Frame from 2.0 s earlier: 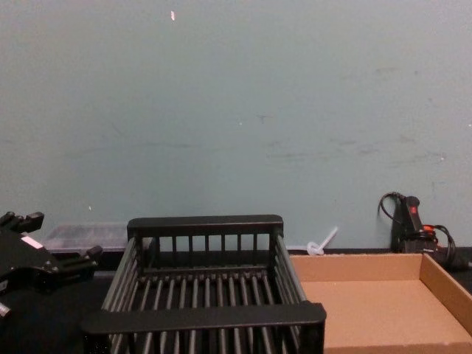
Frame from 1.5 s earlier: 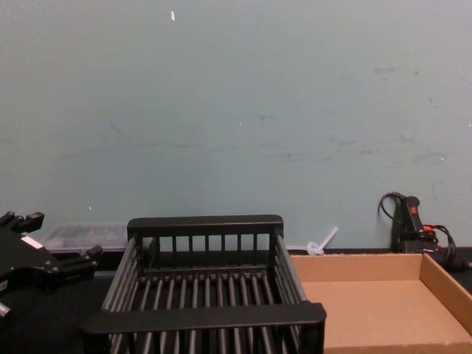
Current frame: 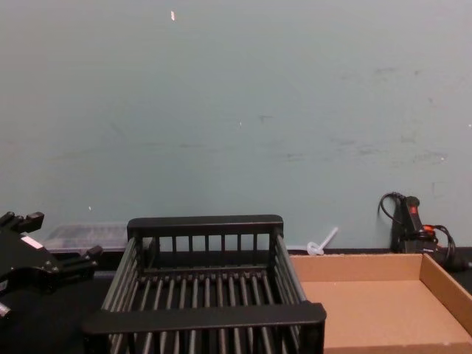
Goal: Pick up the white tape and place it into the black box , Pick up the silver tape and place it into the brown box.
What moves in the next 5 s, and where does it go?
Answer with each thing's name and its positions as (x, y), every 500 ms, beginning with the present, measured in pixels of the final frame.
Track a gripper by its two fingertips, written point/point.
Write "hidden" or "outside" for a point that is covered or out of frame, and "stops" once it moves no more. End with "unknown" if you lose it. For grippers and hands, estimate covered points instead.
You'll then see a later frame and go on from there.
white tape roll: hidden hidden hidden hidden (415, 310) (347, 273) (294, 264) (261, 273) (256, 297) (251, 321) (249, 331)
right gripper: outside outside outside outside (430, 292)/(435, 286) (361, 254)/(367, 248) (309, 246)/(315, 240) (275, 245)/(284, 237) (262, 248)/(282, 234) (250, 251)/(280, 231) (267, 256)/(304, 231)

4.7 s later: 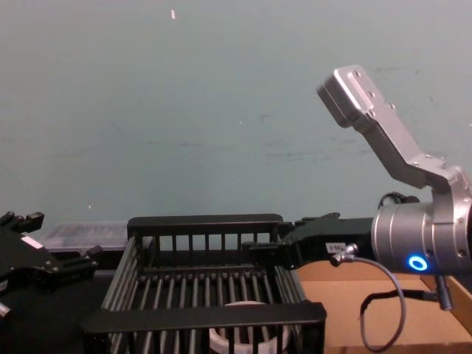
right gripper: (245, 252)/(280, 229) (282, 259)/(320, 231) (319, 266)/(361, 233) (374, 328)/(408, 291) (420, 353)/(440, 353) outside outside outside outside outside outside

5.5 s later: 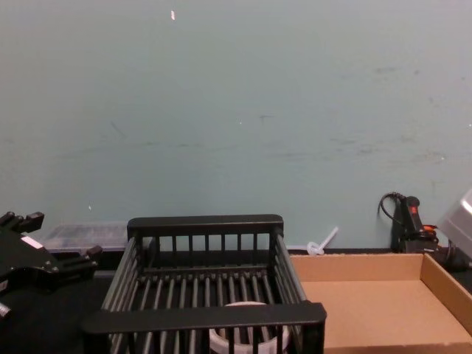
silver tape roll: hidden (451, 344) (383, 302) (388, 286) (389, 288) (391, 316) (392, 323) stops
right gripper: outside outside (383, 285)/(396, 275) (389, 271)/(402, 263) (388, 269)/(404, 259) (379, 273)/(409, 256) (393, 268)/(430, 251) (414, 261)/(454, 245) (431, 261)/(470, 245) (444, 272)/(471, 253) (445, 274)/(471, 254)

